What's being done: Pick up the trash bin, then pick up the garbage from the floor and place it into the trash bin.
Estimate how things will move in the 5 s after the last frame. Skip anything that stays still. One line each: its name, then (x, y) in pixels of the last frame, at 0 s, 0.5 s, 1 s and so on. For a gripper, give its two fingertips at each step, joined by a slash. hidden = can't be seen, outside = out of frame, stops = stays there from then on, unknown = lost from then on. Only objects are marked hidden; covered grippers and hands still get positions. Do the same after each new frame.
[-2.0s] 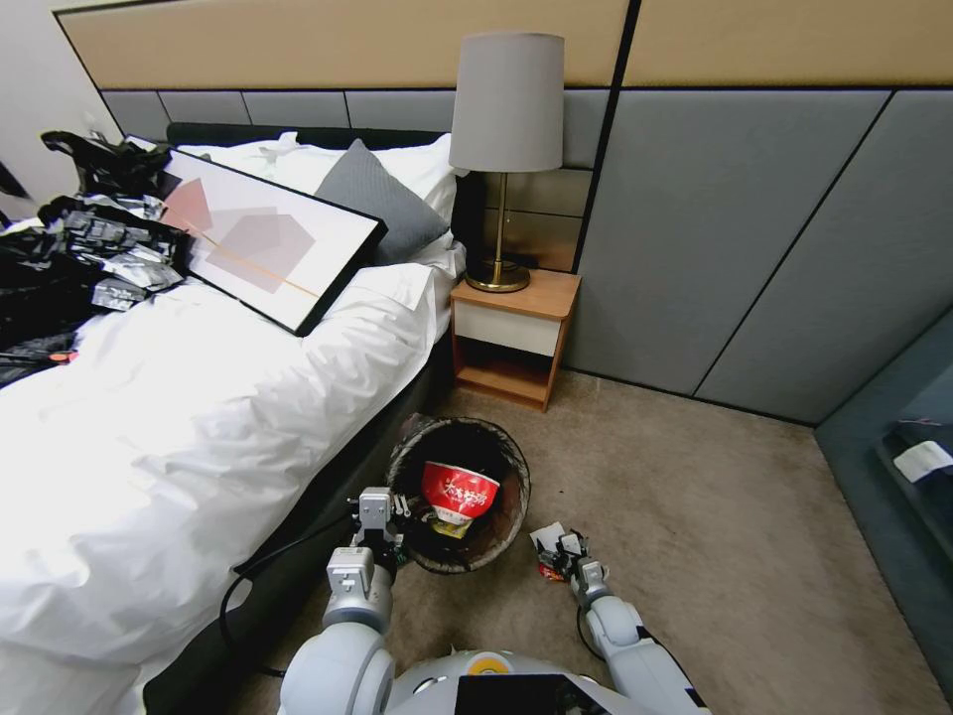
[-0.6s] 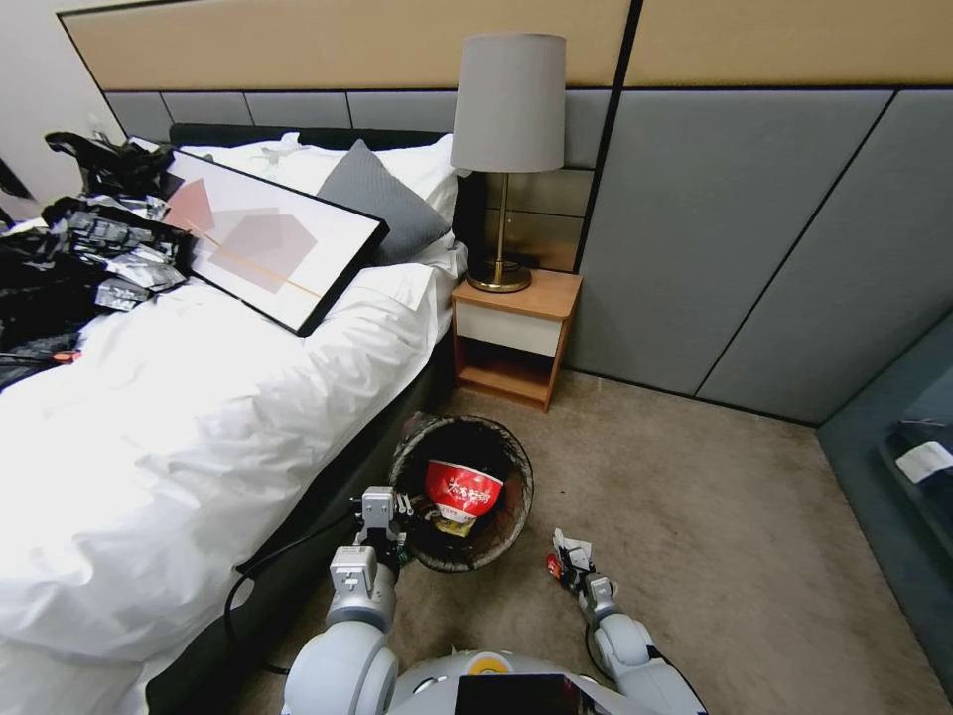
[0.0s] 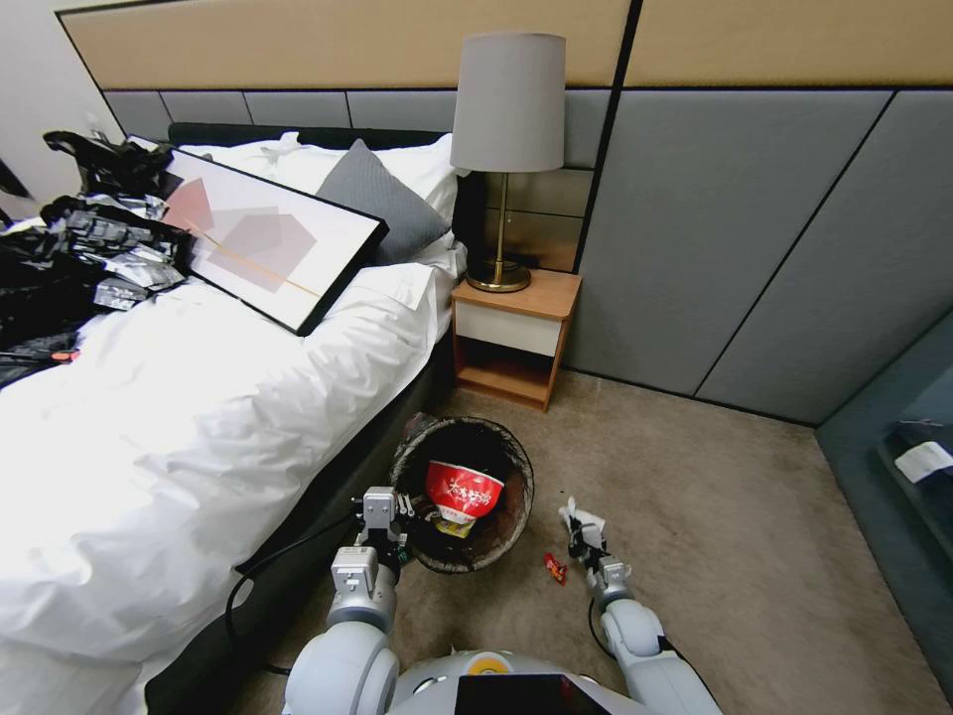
white crumpled tissue: (582, 521) (579, 389) (519, 430) (481, 461) (477, 477) (472, 489) (476, 502) (484, 516) (477, 516) (474, 514) (471, 512)
robot's right gripper: (572, 511)/(572, 511) (564, 392)/(564, 392) (480, 445)/(479, 446) (461, 478)/(461, 478) (466, 482)/(466, 482) (483, 472)/(458, 490) (497, 465)/(453, 496) (510, 454)/(465, 484) (527, 447)/(480, 475) (561, 440)/(509, 462) (644, 477)/(581, 479)

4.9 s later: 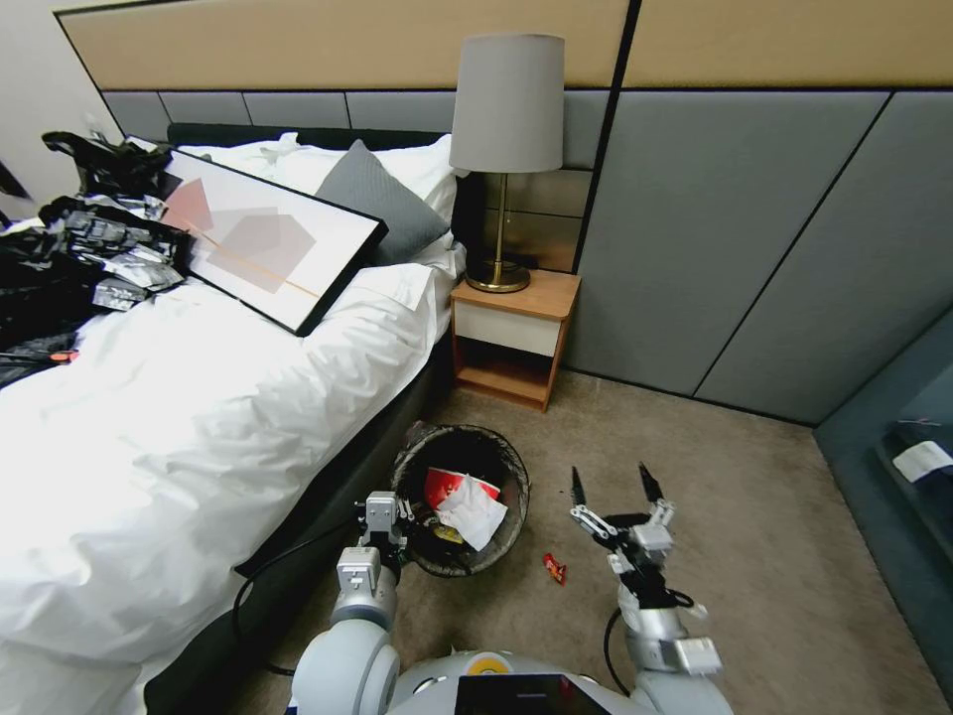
robot's right gripper: (641, 469)/(577, 473) (640, 485)/(580, 486) (596, 526)/(552, 532) (584, 561)/(547, 574) (579, 568)/(544, 583) (576, 560)/(542, 575) (569, 562)/(541, 575) (566, 569)/(547, 577) (570, 569)/(552, 576) (572, 571)/(564, 574) (566, 570)/(566, 570)

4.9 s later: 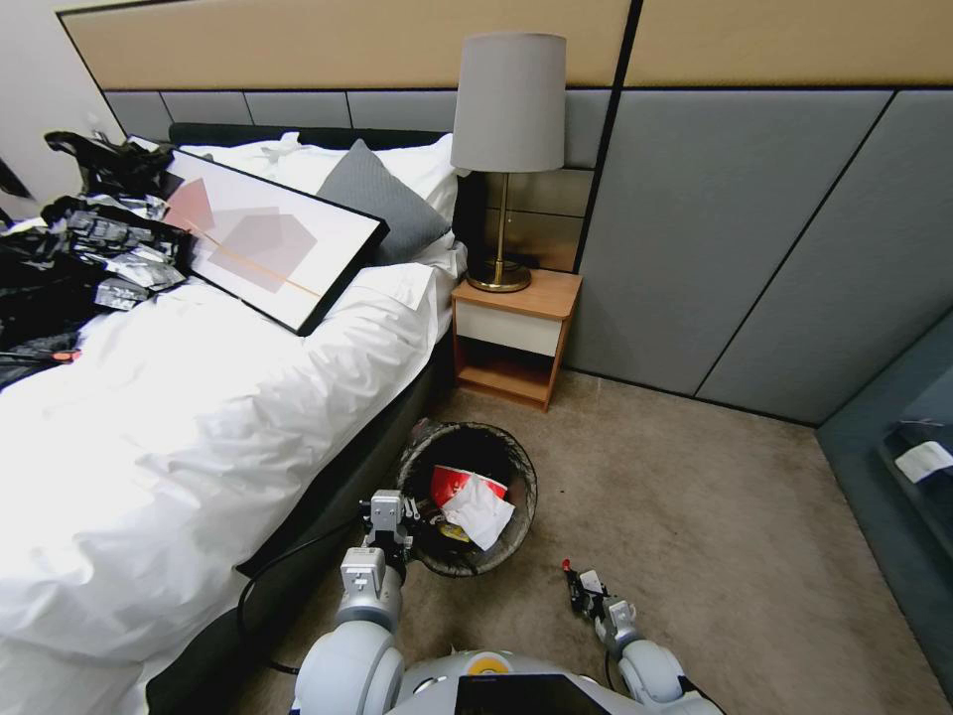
small red snack wrapper: (569, 570) (569, 556) (543, 455) (501, 458) (475, 498) (474, 492) (472, 515) (468, 545) stops
robot's right gripper: (566, 571)/(566, 571) (566, 551)/(565, 551) (536, 435)/(535, 435) (491, 453)/(491, 453) (463, 498)/(463, 498) (473, 485)/(467, 491) (489, 474)/(458, 501) (505, 460)/(459, 498) (597, 440)/(531, 456) (639, 446)/(570, 453) (644, 442)/(577, 447)

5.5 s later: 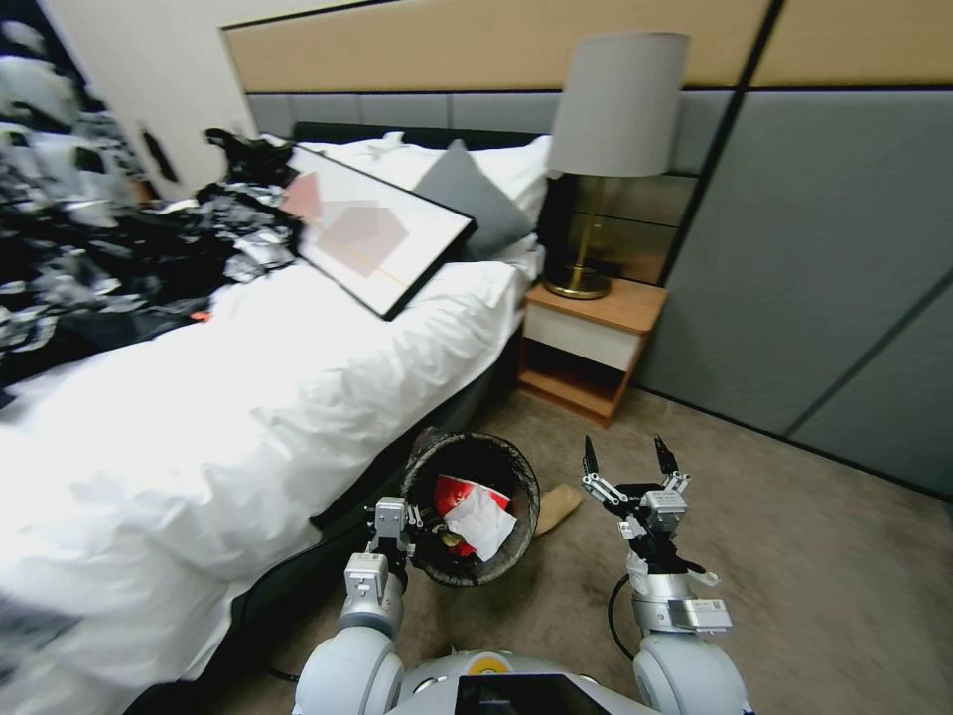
brown paper bag: (552, 509) (612, 537) (640, 551) (645, 553) (645, 553) (645, 553) (645, 553) (645, 552) (646, 551) (658, 542) (666, 533)
robot's right gripper: (652, 437)/(586, 439) (654, 433)/(588, 435) (655, 432)/(590, 434) (664, 430)/(598, 430) (678, 455)/(620, 446) (663, 540)/(617, 524) (667, 586)/(622, 567) (668, 580)/(625, 560) (654, 570)/(614, 552) (648, 562)/(622, 549) (638, 548)/(633, 546)

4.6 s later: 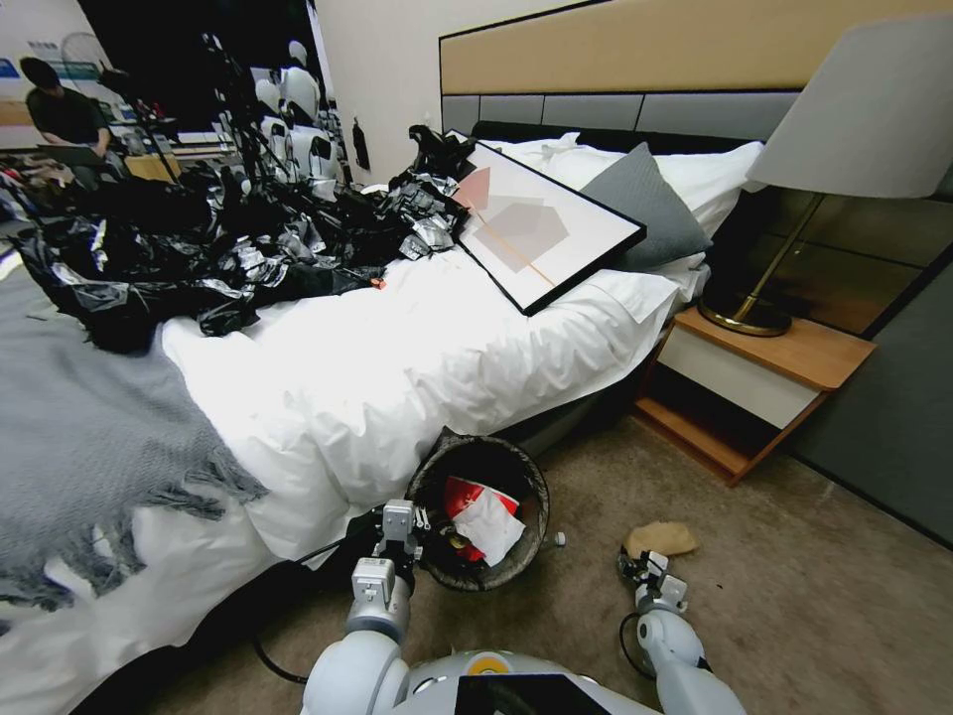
brown paper bag: (660, 541) (667, 532) (655, 477) (642, 421) (584, 397) (486, 450) (490, 471) (493, 492) (491, 505) (489, 519) (488, 521)
robot's right gripper: (646, 560)/(623, 548) (637, 547)/(636, 546) (641, 543)/(641, 543) (625, 458)/(625, 458) (527, 427)/(527, 428) (460, 504)/(460, 504) (469, 538)/(468, 538) (474, 543)/(472, 546) (487, 532)/(463, 561) (504, 528)/(466, 578) (526, 487)/(479, 533)

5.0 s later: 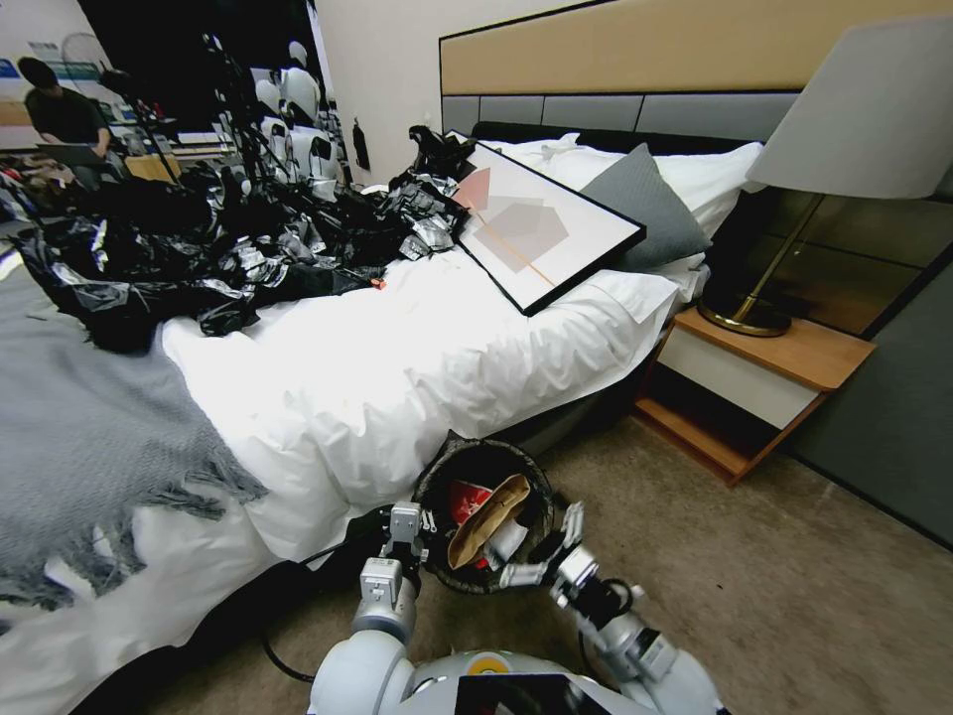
black trash bin: (482, 515) (480, 517) (479, 517) (480, 519) (482, 525) (483, 531) stops
white crumpled tissue: (500, 542) (498, 542) (498, 542) (499, 546) (500, 554) (501, 562) stops
small red snack wrapper: (479, 560) (477, 562) (477, 562) (478, 565) (477, 573) (477, 581) (476, 585) stops
brown paper bag: (488, 521) (485, 521) (485, 521) (486, 524) (486, 530) (487, 537) (487, 541) stops
robot's right gripper: (526, 487)/(479, 533) (644, 440)/(575, 456) (663, 453)/(596, 463) (661, 450)/(595, 459) (658, 449)/(593, 459) (636, 459)/(582, 479) (613, 514)/(583, 551) (615, 546)/(593, 584) (609, 554)/(590, 590) (611, 549)/(590, 579) (604, 553)/(587, 574)

